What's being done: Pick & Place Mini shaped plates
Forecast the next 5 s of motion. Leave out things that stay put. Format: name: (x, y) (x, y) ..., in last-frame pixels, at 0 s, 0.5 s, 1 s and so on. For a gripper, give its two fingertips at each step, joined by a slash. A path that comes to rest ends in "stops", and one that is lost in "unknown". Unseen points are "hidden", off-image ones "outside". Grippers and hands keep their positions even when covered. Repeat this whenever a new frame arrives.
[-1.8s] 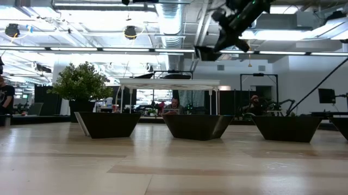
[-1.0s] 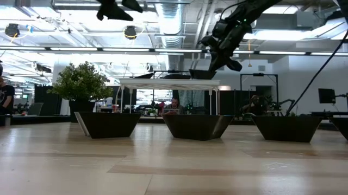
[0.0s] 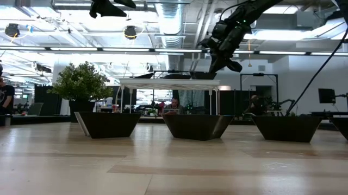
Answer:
right gripper: (209, 73)/(211, 75) (209, 73)/(211, 75) (209, 75)/(211, 76) (209, 76)/(211, 77) (208, 74)/(212, 75) (219, 63)/(224, 65) (254, 51)/(257, 53) (248, 65)/(252, 67) (242, 80)/(246, 83) (273, 89)/(277, 93) (297, 97)/(303, 102)

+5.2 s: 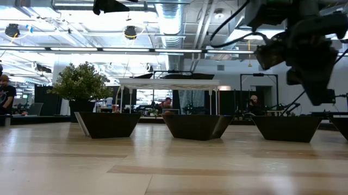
black mini plate: (345, 129) (345, 129) (345, 129) (345, 129) (345, 129) (345, 129) (345, 129) (342, 128) (340, 79) (273, 43) (236, 50)
right gripper: (312, 102)/(318, 106) (346, 94)/(347, 101) outside outside outside outside outside outside outside (273, 39)/(278, 42) (237, 45)/(241, 47)

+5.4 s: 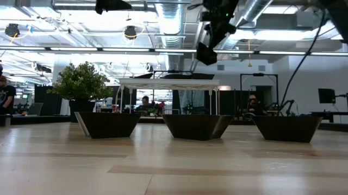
black mini plate: (206, 55) (203, 61) (201, 66) (203, 68) (202, 69) (203, 68) (204, 56) (206, 58) (208, 65) (208, 68) (206, 69)
right gripper: (208, 49)/(211, 51) (204, 54)/(206, 56) (201, 59)/(203, 61) (202, 62)/(205, 63) (202, 62)/(204, 63) (202, 61)/(204, 62) (205, 49)/(208, 51) (206, 51)/(209, 53) (206, 57)/(209, 59) (206, 60)/(209, 62) (205, 57)/(209, 59)

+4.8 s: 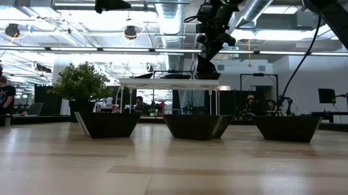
black mini plate: (206, 67) (207, 74) (207, 76) stops
black mini plate: (287, 128) (287, 128) (287, 128) (287, 128) (287, 128) (287, 128) (287, 128) (287, 128) (296, 127) (305, 126) (285, 105)
right gripper: (205, 60)/(208, 61) (206, 53)/(210, 55) (220, 33)/(223, 32) (248, 30)/(260, 30) (262, 63)/(284, 66) (268, 87)/(289, 100) (277, 106)/(291, 119) (280, 112)/(293, 123) (285, 115)/(296, 123) (290, 117)/(299, 123) (276, 100)/(283, 104)

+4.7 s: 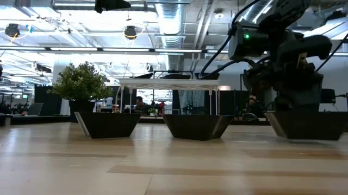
black mini plate: (308, 125) (270, 92) (232, 58) (216, 50) (213, 56) (209, 59) (209, 61) (209, 64) (207, 69) (205, 75) (205, 75)
right gripper: (293, 118)/(300, 123) (265, 87)/(271, 91) (237, 57)/(242, 59) (224, 48)/(227, 50) (219, 53)/(222, 54) (213, 55)/(216, 57) (212, 58)/(214, 60) (211, 61)/(214, 62) (211, 61)/(213, 63) (210, 61)/(212, 63) (220, 21)/(223, 22)

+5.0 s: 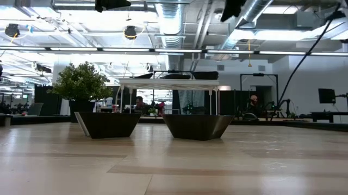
black mini plate: (108, 125) (108, 125) (108, 125) (108, 125) (108, 125) (108, 125) (108, 125) (108, 125) (108, 125) (108, 125) (126, 75)
left gripper: (131, 5)/(139, 0) outside outside outside outside (92, 83)/(112, 61) (91, 104)/(110, 90) (96, 113)/(116, 97) (100, 121)/(120, 114) (107, 125)/(113, 121) (121, 76)/(126, 73)
right gripper: (220, 21)/(223, 22) (237, 32)/(249, 38) (254, 43)/(276, 54) (262, 42)/(283, 57) (266, 38)/(286, 57) (270, 35)/(288, 58) (269, 38)/(289, 59) (266, 42)/(290, 60) stops

